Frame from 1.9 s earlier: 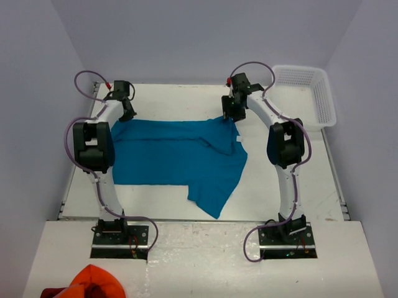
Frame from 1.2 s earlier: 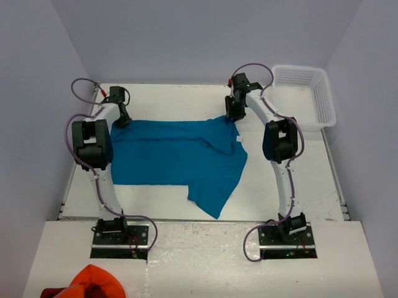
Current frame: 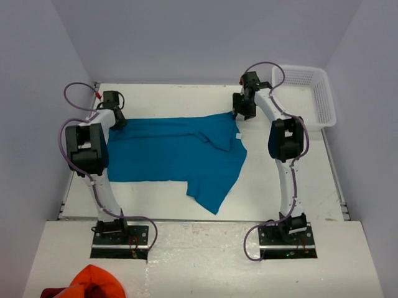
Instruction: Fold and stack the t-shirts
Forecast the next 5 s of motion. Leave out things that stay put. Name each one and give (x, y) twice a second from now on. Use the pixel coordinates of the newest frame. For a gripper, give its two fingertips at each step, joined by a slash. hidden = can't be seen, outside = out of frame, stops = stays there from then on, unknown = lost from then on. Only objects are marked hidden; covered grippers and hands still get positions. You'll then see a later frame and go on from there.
robot's left gripper: (118, 128)/(122, 126) (114, 120)/(116, 119) (122, 131)/(122, 131) (174, 121)/(179, 120) (199, 134)/(204, 134) (200, 136)/(204, 137) (201, 141)/(205, 142) (202, 141)/(206, 141) stops
robot's right gripper: (234, 119)/(244, 119) (232, 118)/(243, 119) (219, 140)/(227, 140) (217, 141)/(228, 140) (224, 141)/(235, 140) (229, 145)/(240, 145) stops

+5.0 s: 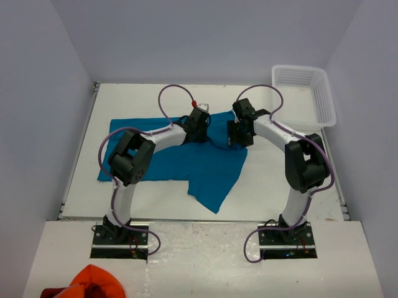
robot's left gripper: (204, 139)/(204, 139) (204, 140)/(204, 140) (203, 141)/(203, 141) (201, 141)/(201, 141) (198, 141)/(204, 142) (201, 139)/(207, 140) (205, 139)/(205, 139) (201, 141)/(201, 141) (197, 146)/(197, 146) (196, 147)/(198, 147) (189, 140)/(196, 141)
robot's right gripper: (230, 147)/(241, 147) (230, 148)/(240, 148) (228, 147)/(234, 147) (230, 146)/(230, 146) (230, 146)/(230, 146) (230, 146)/(230, 146) (230, 146)/(230, 146) (231, 145)/(231, 145) (232, 146)/(232, 146) (233, 150)/(233, 150) (228, 146)/(242, 147)

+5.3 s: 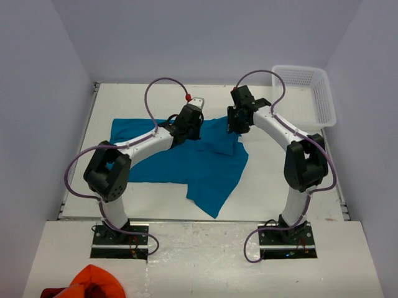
robot's left gripper: (196, 133)/(198, 133) (209, 133)/(209, 133) (210, 135)/(210, 135) (209, 140)/(209, 140) (209, 141)/(209, 141) (210, 141)/(210, 141) (210, 141)/(210, 141) (210, 141)/(210, 141) (209, 140)/(209, 140) (213, 129)/(213, 129) (201, 136)/(201, 136)
robot's right gripper: (229, 133)/(236, 133) (226, 120)/(235, 120) (230, 119)/(237, 119) (230, 116)/(237, 117) (233, 119)/(235, 119) (238, 117)/(239, 117) (241, 118)/(242, 119) (240, 113)/(247, 114) (241, 116)/(244, 117) (232, 139)/(239, 140) (229, 154)/(239, 154)

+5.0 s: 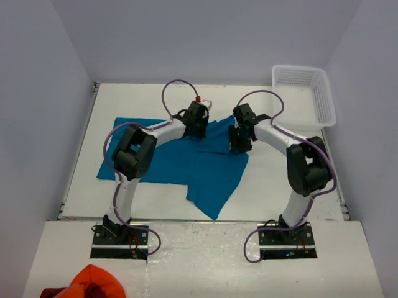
robot's left gripper: (203, 135)/(203, 135) (173, 128)/(173, 128) (157, 143)/(157, 143) (155, 146)/(155, 146) (152, 147)/(152, 147) (141, 149)/(141, 149) (126, 164)/(128, 163) (103, 171)/(109, 165) (93, 191)/(98, 183) (92, 184)/(96, 178) (95, 180)/(98, 175)
robot's right gripper: (230, 152)/(238, 152) (224, 183)/(234, 181) (217, 216)/(227, 211) (213, 219)/(222, 215) (208, 218)/(216, 214) (209, 216)/(209, 216) (210, 212)/(210, 212) (211, 214)/(211, 214) (215, 214)/(215, 214) stops

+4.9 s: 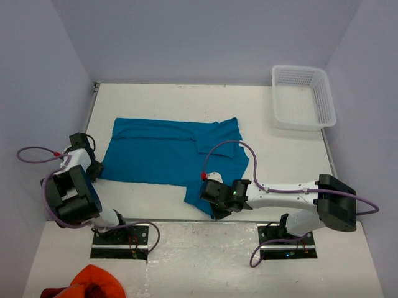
teal t-shirt: (180, 158) (180, 158) (180, 157) (178, 152) (179, 149) (179, 145) stops
robot's left gripper: (94, 181)/(98, 176) (97, 176)/(97, 176) (93, 170)/(93, 170) (96, 159)/(96, 159) (101, 145)/(101, 145) (103, 137)/(103, 137) (106, 134)/(106, 134) stops
robot's right gripper: (216, 216)/(216, 216) (217, 216)/(217, 216) (229, 203)/(229, 203) (237, 176)/(237, 176) (237, 156)/(237, 156) (236, 146)/(236, 146) (231, 135)/(231, 135) (232, 128)/(232, 128) (234, 127)/(234, 127) (233, 129)/(233, 129) (233, 125)/(233, 125)

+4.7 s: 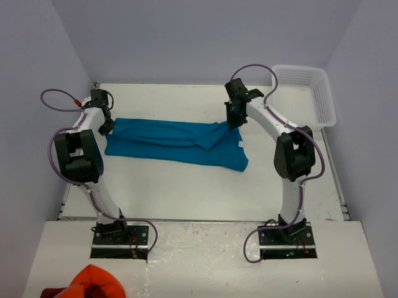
robot's left gripper: (106, 133)/(106, 133) (103, 135)/(110, 129) (112, 102)/(121, 96) (151, 128)/(151, 128) (150, 128)/(150, 128) (151, 127)/(151, 127) (151, 129)/(151, 129) (151, 129)/(151, 129) (191, 124)/(191, 124) (228, 141)/(228, 141) (232, 134)/(232, 134)
robot's right gripper: (232, 128)/(232, 128) (231, 122)/(233, 122) (221, 117)/(231, 116) (206, 138)/(214, 137) (206, 143)/(213, 142) (207, 143)/(209, 142) (203, 132)/(203, 132) (203, 119)/(214, 117) (228, 138)/(228, 138) (233, 149)/(233, 149) (235, 155)/(235, 155)

